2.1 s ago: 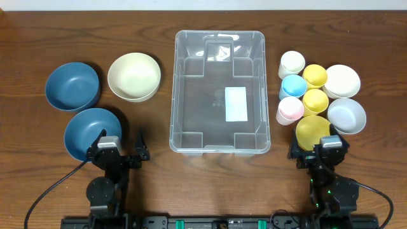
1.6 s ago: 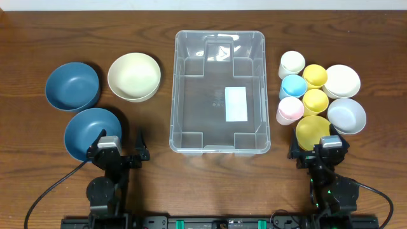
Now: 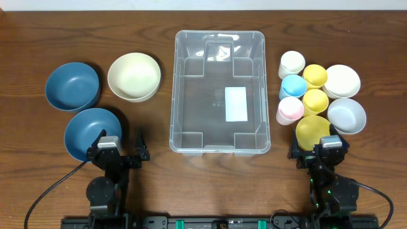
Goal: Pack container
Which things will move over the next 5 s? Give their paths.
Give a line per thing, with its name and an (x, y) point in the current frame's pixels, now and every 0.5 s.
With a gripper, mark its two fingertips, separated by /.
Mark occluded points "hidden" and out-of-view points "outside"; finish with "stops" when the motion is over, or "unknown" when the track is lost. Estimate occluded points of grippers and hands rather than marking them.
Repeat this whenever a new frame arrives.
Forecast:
robot's right gripper: (293, 129)/(329, 126) (294, 128)/(330, 125) (296, 123)/(334, 117) (304, 72)/(345, 65) (291, 88)/(326, 82) (309, 106)/(332, 110) (304, 118)/(326, 124) (318, 96)/(342, 106) (334, 96)/(356, 108) (325, 101)/(341, 109) (320, 102)/(336, 110)

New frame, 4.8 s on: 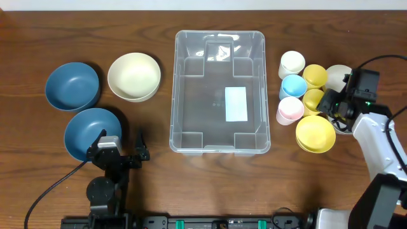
yellow cup: (314, 103) (314, 103) (315, 103) (315, 103) (315, 103) (314, 100) (310, 92) (256, 85) (227, 97) (207, 114) (195, 125)
robot's right gripper: (322, 101)/(337, 109) (322, 103)/(334, 109) (323, 104)/(332, 108) (326, 104)/(329, 106) (327, 105)/(327, 105) (327, 102)/(327, 102) (328, 95)/(328, 95) (265, 76)/(265, 76) (216, 93)/(216, 93) (207, 110)/(207, 110) (203, 117)/(203, 117)

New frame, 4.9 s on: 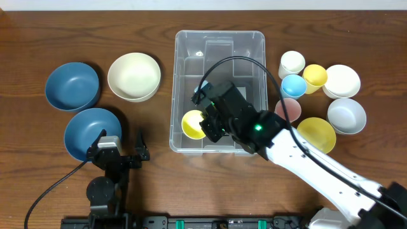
yellow cup: (314, 79) (314, 79) (314, 79) (314, 79) (314, 79) hidden (314, 79) (314, 79) (313, 79) (313, 80) (322, 70)
robot's right gripper: (203, 115)/(203, 115) (203, 118)/(203, 118) (202, 121)/(202, 121) (200, 123)/(203, 120) (193, 117)/(204, 109) (245, 69)/(263, 65) (331, 60)/(353, 67) (325, 69)/(346, 74) (319, 79)/(332, 82) (324, 80)/(324, 80) (333, 71)/(333, 71)

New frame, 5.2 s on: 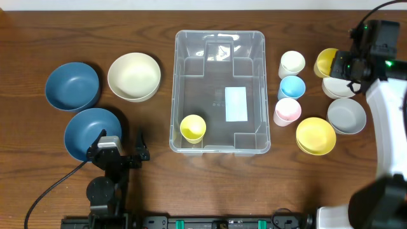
yellow cup: (329, 63) (279, 59) (211, 91) (188, 118) (190, 123) (191, 123) (193, 123) (192, 125) stops
robot's right gripper: (343, 65)/(343, 65) (288, 57)/(288, 57) (216, 82)/(216, 82) (196, 112)/(196, 112) (204, 115)/(204, 115) (206, 113)/(206, 113) (204, 114)/(204, 114) (194, 117)/(213, 103) (258, 70)/(284, 64) (307, 65)/(332, 68) (297, 62)/(315, 64)

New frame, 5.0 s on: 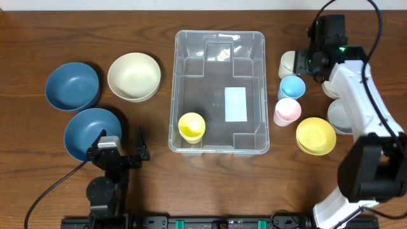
white cup: (291, 65) (291, 65) (293, 66) (300, 61) (273, 67) (222, 82) (205, 89) (196, 95) (196, 99) (196, 102) (196, 102)
robot's right gripper: (297, 62)/(315, 64) (294, 65)/(304, 66) (305, 65)/(305, 65) (326, 54)/(326, 54) (274, 67)/(274, 67) (229, 74)/(229, 74) (207, 87)/(207, 87) (205, 89)/(205, 89) (206, 93)/(206, 93) (204, 95)/(204, 95) (203, 95)/(203, 95)

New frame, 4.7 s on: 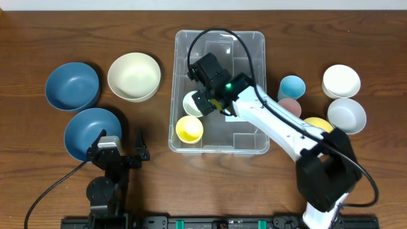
pink cup: (287, 112) (287, 112) (287, 112) (287, 112) (287, 112) (287, 112) (287, 112) (287, 112) (287, 112) (286, 125) (284, 145)
robot's right gripper: (204, 98)/(204, 98) (205, 95)/(205, 94) (205, 93)/(207, 92) (204, 93)/(209, 91) (203, 92)/(211, 88) (247, 68)/(258, 65) (317, 69)/(330, 72) (304, 87)/(319, 91) (298, 89)/(312, 92) (301, 91)/(301, 91) (301, 90)/(301, 90)

